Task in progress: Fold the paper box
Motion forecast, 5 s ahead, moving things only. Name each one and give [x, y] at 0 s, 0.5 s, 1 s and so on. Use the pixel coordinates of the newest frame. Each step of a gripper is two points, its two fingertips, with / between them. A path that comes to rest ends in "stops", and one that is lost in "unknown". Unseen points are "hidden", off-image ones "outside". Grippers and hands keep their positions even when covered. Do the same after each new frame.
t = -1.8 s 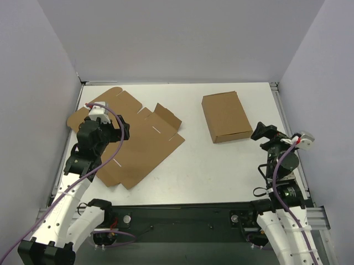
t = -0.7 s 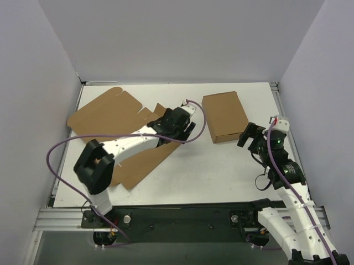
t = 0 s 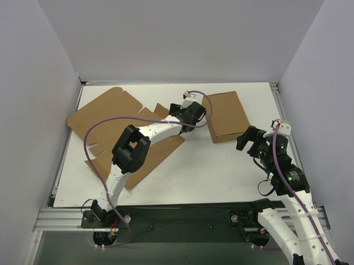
flat brown cardboard box blank: [126, 136] [125, 133] [126, 124] [132, 119] [137, 114] [136, 113] [141, 113] [156, 115] [170, 118] [175, 143] [172, 161]
robot's left gripper: [170, 119]/[185, 121] [169, 119]/[176, 121] [173, 119]/[174, 119] [175, 108]/[175, 108] [173, 98]/[174, 98] [170, 99]/[170, 99] [169, 101]/[169, 101] [165, 100]/[172, 100] [133, 83]/[155, 86] [155, 84]/[167, 105] [184, 101]/[188, 124]
robot's right gripper: [238, 138]/[258, 144] [238, 137]/[258, 143] [233, 139]/[254, 143] [216, 142]/[234, 142] [175, 142]/[194, 143] [160, 136]/[178, 137] [157, 130]/[172, 131] [165, 126]/[168, 126] [191, 122]/[193, 122] [216, 134]/[218, 133] [216, 142]/[218, 141]

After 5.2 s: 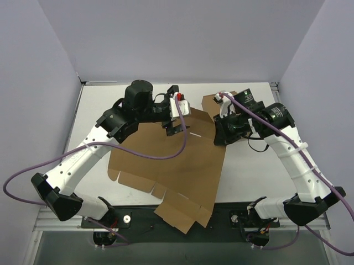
flat brown cardboard box blank: [171, 163] [169, 168] [170, 170] [174, 158] [186, 144] [188, 151] [185, 169] [181, 176] [182, 170] [181, 171] [176, 176]
robot's left gripper: [187, 102]/[190, 125] [199, 102]/[200, 123] [201, 122]/[201, 123] [193, 110]/[193, 110] [163, 80]/[163, 80] [155, 110]/[155, 110] [153, 123]/[153, 123] [156, 129]/[156, 129] [146, 115]/[159, 126] [158, 139]/[169, 143] [159, 165]/[169, 166]
robot's right gripper: [215, 143]/[217, 142] [214, 147]/[216, 146] [216, 148]/[218, 147] [224, 146]/[246, 138] [227, 128]/[250, 129] [208, 113]/[228, 117] [197, 118]/[217, 117] [198, 133]/[214, 120] [206, 132]/[208, 130] [202, 129]/[204, 127] [191, 134]/[193, 133]

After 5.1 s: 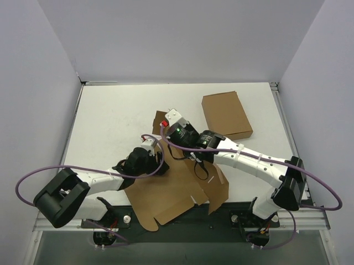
flat brown cardboard box blank: [176, 177] [170, 181] [187, 155] [191, 151] [191, 151] [192, 152] [198, 154] [200, 156] [200, 157] [190, 166] [173, 182]
robot's left gripper: [159, 165]/[169, 166] [158, 160]/[169, 162] [140, 124]/[151, 130] [152, 118]/[159, 126] [162, 112]/[169, 122] [163, 108]/[172, 118] [176, 122]/[176, 122] [178, 126]/[178, 126] [176, 127]/[176, 127] [176, 139]/[176, 139] [163, 154]/[166, 155]
robot's right gripper: [190, 135]/[192, 134] [186, 138]/[188, 136] [208, 119]/[211, 118] [220, 119]/[222, 117] [220, 119]/[223, 118] [220, 120]/[222, 119] [227, 119]/[230, 118] [233, 118]/[235, 118] [234, 119]/[237, 119] [215, 121]/[217, 120] [191, 139]/[193, 137]

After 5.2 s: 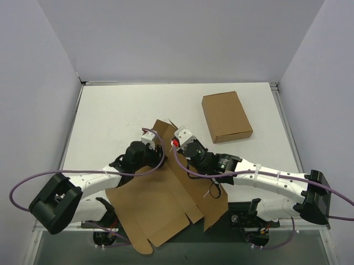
flat brown cardboard box blank: [167, 189] [171, 183] [175, 181] [175, 180] [169, 181] [169, 181] [175, 182] [176, 179] [172, 180] [167, 180] [162, 181]
robot's left gripper: [158, 154]/[167, 157] [160, 156]/[169, 160] [173, 177]/[177, 178] [168, 167]/[178, 170] [151, 150]/[162, 151] [150, 149]/[161, 152] [158, 149]/[164, 151] [165, 153]/[165, 153] [155, 151]/[155, 151] [150, 147]/[159, 148] [144, 129]/[155, 127]
robot's right gripper: [189, 144]/[191, 142] [192, 139]/[194, 137] [192, 134]/[194, 132] [195, 142]/[196, 140] [196, 142]/[197, 141] [196, 142]/[198, 141] [196, 140]/[198, 138] [186, 133]/[188, 131] [175, 135]/[176, 133] [178, 139]/[179, 137] [177, 141]/[178, 140]

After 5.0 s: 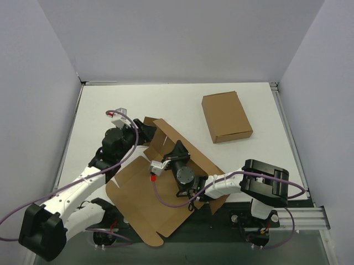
flat brown cardboard box blank: [162, 181] [162, 181] [160, 180] [161, 171] [165, 156] [167, 155] [169, 160] [176, 164] [185, 165] [187, 167] [189, 168]
robot's left gripper: [144, 129]/[156, 127] [153, 130]/[162, 126] [161, 125]/[161, 125] [152, 114]/[152, 114] [146, 101]/[146, 101] [143, 107]/[143, 107] [141, 112]/[141, 112] [146, 117]/[147, 116] [134, 117]/[142, 115] [148, 118]/[156, 118] [160, 136]/[168, 136]
robot's right gripper: [177, 141]/[178, 140] [177, 142]/[177, 140] [176, 146]/[177, 143] [174, 141]/[188, 128] [168, 129]/[189, 132] [172, 131]/[184, 145] [181, 124]/[189, 139] [190, 125]/[192, 131] [195, 125]/[195, 127] [197, 127]/[197, 128] [198, 127]/[198, 128]

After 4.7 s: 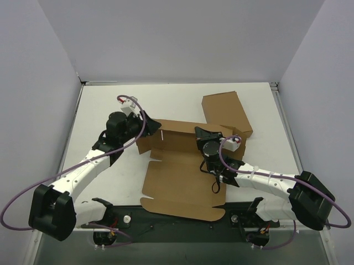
flat brown cardboard box blank: [188, 167] [190, 168] [192, 166] [192, 158] [194, 153] stops
robot's left gripper: [153, 124]/[161, 124] [156, 138]/[164, 138] [147, 140]/[153, 139] [147, 122]/[152, 121] [143, 115]/[148, 114] [147, 114]/[151, 113] [152, 121]/[156, 119] [157, 124]/[159, 124] [165, 136]/[170, 135] [153, 132]/[159, 130] [155, 117]/[163, 115]
robot's right gripper: [197, 127]/[198, 128] [198, 126]/[199, 128] [201, 126]/[201, 128] [202, 126]/[203, 128] [204, 127]/[204, 129] stops

